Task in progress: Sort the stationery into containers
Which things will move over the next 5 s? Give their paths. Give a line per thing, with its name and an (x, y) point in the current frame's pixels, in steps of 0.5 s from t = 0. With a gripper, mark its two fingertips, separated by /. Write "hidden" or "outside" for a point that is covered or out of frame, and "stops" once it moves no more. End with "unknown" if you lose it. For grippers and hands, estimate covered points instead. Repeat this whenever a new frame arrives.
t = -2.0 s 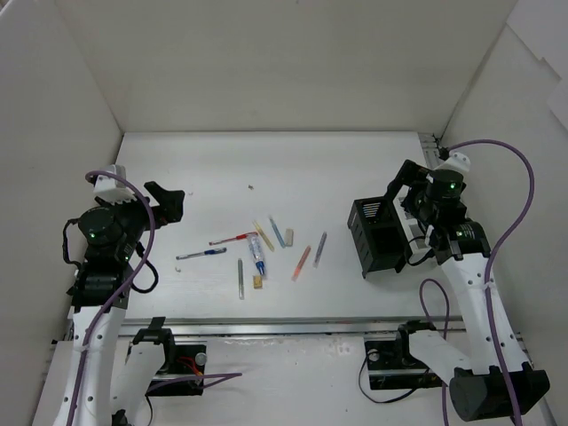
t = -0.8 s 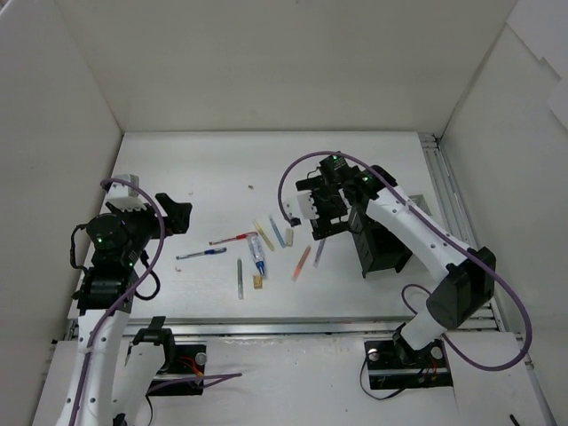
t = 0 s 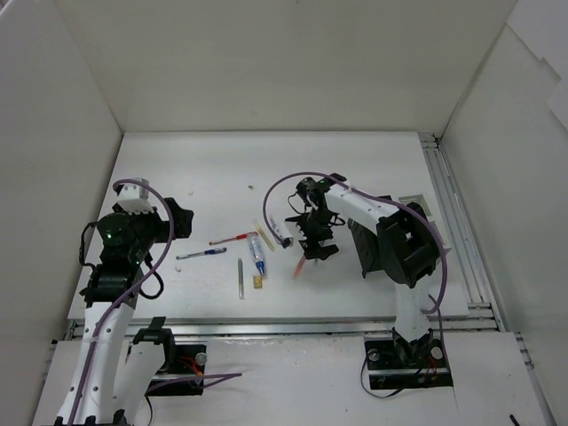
purple highlighter: (320, 249) (320, 249) hidden (315, 198) (339, 164) (374, 182) (380, 193) hidden hidden hidden hidden
orange highlighter: (302, 263) (302, 263) (295, 261) (289, 259) stops
robot's left gripper: (160, 214)/(191, 211) (161, 215)/(192, 212) (160, 216)/(191, 213) (161, 218)/(192, 214) (174, 222)/(203, 219) (204, 232)/(233, 235) (212, 234)/(241, 239) (212, 233)/(241, 238) (205, 231)/(235, 236) (183, 238)/(216, 237) (173, 244)/(206, 239)
robot's right gripper: (322, 260)/(310, 239) (321, 256)/(317, 245) (325, 257)/(324, 256) (313, 213)/(313, 212) (334, 161)/(335, 161) (373, 180)/(375, 180) (380, 197)/(381, 197) (374, 197)/(386, 198) (328, 183)/(353, 159) (307, 228)/(295, 196) (299, 266)/(279, 249)

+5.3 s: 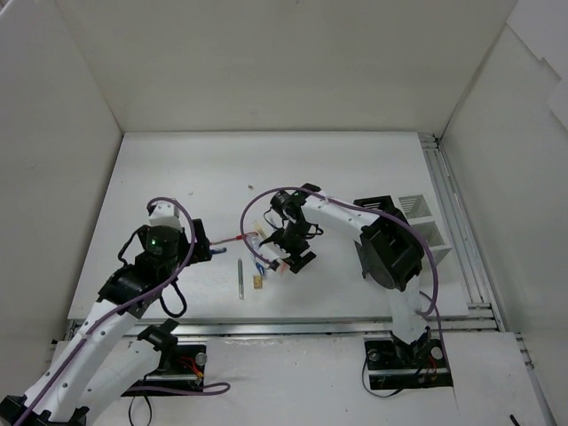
orange highlighter: (288, 258) (288, 258) hidden (313, 186) (370, 166) (379, 193) (375, 215) hidden hidden hidden hidden
light blue highlighter: hidden hidden hidden (277, 232) (277, 232) (277, 232) (277, 232) (277, 232) (277, 232) (277, 232) (305, 202)
robot's left gripper: (174, 245)/(207, 240) (174, 248)/(206, 243) (173, 250)/(205, 244) (172, 247)/(204, 242) (174, 241)/(207, 238) (183, 239)/(215, 237) (186, 242)/(217, 239) (178, 240)/(210, 235) (179, 244)/(210, 238) (176, 245)/(206, 237) (172, 242)/(203, 235)
robot's right gripper: (297, 270)/(281, 257) (287, 268)/(285, 266) (287, 271)/(286, 270) (294, 175)/(295, 174) (372, 153)/(373, 153) (380, 182)/(382, 182) (368, 187)/(396, 191) (290, 166)/(319, 154) (263, 219)/(285, 208) (272, 226)/(277, 224) (269, 214)/(270, 214)

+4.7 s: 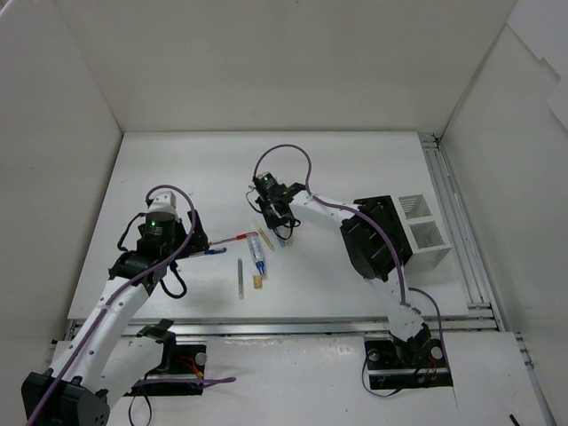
light blue highlighter: (277, 232) (318, 188) hidden hidden (373, 212) stops
blue capped pen: (201, 254) (201, 254) (201, 254) (201, 254) (201, 255) (201, 258) (201, 260) (204, 267) (211, 274) (217, 274) (221, 267)
robot's left gripper: (175, 244)/(205, 236) (174, 238)/(205, 233) (185, 225)/(215, 226) (190, 225)/(219, 229) (194, 226)/(222, 232) (198, 245)/(225, 248) (206, 247)/(232, 249) (210, 261)/(237, 262) (213, 267)/(230, 268) (222, 269)/(223, 269) (221, 265)/(221, 265)
robot's right gripper: (273, 226)/(273, 226) (285, 185)/(286, 184) (368, 185)/(369, 185) (372, 190)/(379, 190) (346, 186)/(377, 180) (325, 177)/(352, 165) (327, 178)/(354, 165) (328, 177)/(354, 164) (328, 176)/(355, 164) (333, 173)/(361, 162) (321, 193)/(344, 173)

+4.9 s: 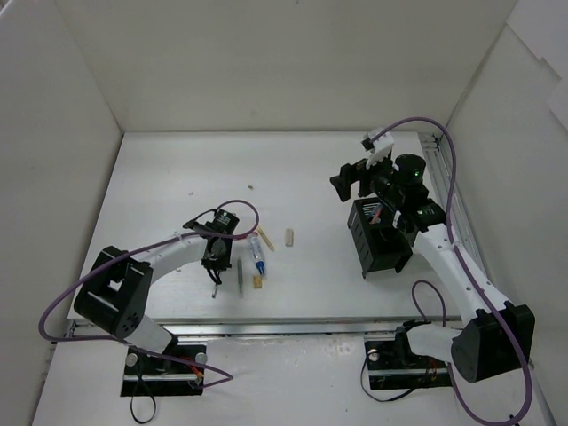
blue capped pen: (219, 272) (224, 254) (232, 239) (250, 227) (296, 201) (342, 174) hidden hidden hidden hidden hidden
robot's left gripper: (221, 268)/(221, 268) (216, 241)/(216, 241) (238, 237)/(238, 237) (250, 227)/(250, 227) (253, 220)/(253, 220) (230, 207)/(257, 223) (211, 222)/(240, 228) (219, 232)/(245, 237) (212, 228)/(240, 232) (198, 241)/(227, 241) (201, 249)/(229, 248)
robot's right gripper: (330, 179)/(356, 165) (296, 215)/(313, 188) (254, 206)/(271, 190) (245, 210)/(263, 202) (247, 213)/(248, 212) (324, 166)/(325, 166) (402, 180)/(403, 180) (389, 223)/(394, 224) (357, 208)/(390, 204) (274, 216)/(299, 202) (260, 232)/(283, 218)

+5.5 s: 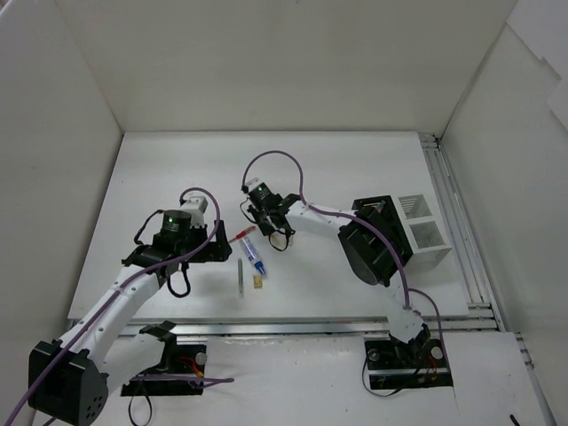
yellow highlighter: (269, 233) (304, 189) hidden hidden (376, 213) stops
green highlighter: (240, 279) (240, 279) (240, 279) (240, 279) (240, 279) (240, 279) (241, 278) (248, 267) (255, 255) (262, 246) (264, 247)
robot's left gripper: (202, 250)/(230, 249) (203, 250)/(231, 250) (208, 256)/(236, 255) (211, 259)/(238, 259) (213, 259)/(241, 260) (223, 271)/(249, 272) (243, 272)/(246, 272) (241, 271)/(241, 271) (255, 237)/(255, 237) (268, 239)/(268, 239) (274, 241)/(274, 241)
robot's right gripper: (266, 230)/(266, 229) (288, 199)/(289, 199) (364, 181)/(366, 181) (375, 191)/(376, 191) (371, 191)/(389, 192) (362, 192)/(393, 192) (361, 196)/(392, 197) (327, 211)/(352, 189) (301, 240)/(297, 201) (292, 282)/(269, 256) (270, 281)/(252, 258)

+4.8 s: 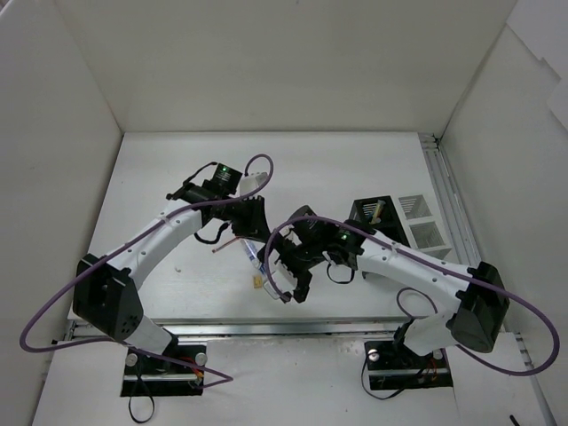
green highlighter: (264, 247) hidden hidden hidden (372, 176) (383, 180) hidden hidden hidden hidden hidden
robot's left gripper: (271, 241)/(272, 241) (276, 243)/(276, 243) (263, 239)/(285, 241) (206, 208)/(232, 205) (186, 228)/(214, 222) (190, 230)/(218, 223) (192, 229)/(219, 223) (193, 230)/(220, 224) (196, 236)/(224, 235) (213, 239)/(235, 244) (224, 242)/(225, 242)
robot's right gripper: (281, 284)/(259, 258) (258, 266)/(255, 261) (253, 260)/(252, 258) (267, 212)/(267, 210) (354, 166)/(356, 166) (375, 169)/(377, 169) (359, 187)/(377, 184) (329, 174)/(359, 158) (313, 210)/(340, 193) (318, 210)/(345, 193) (323, 207)/(351, 190)

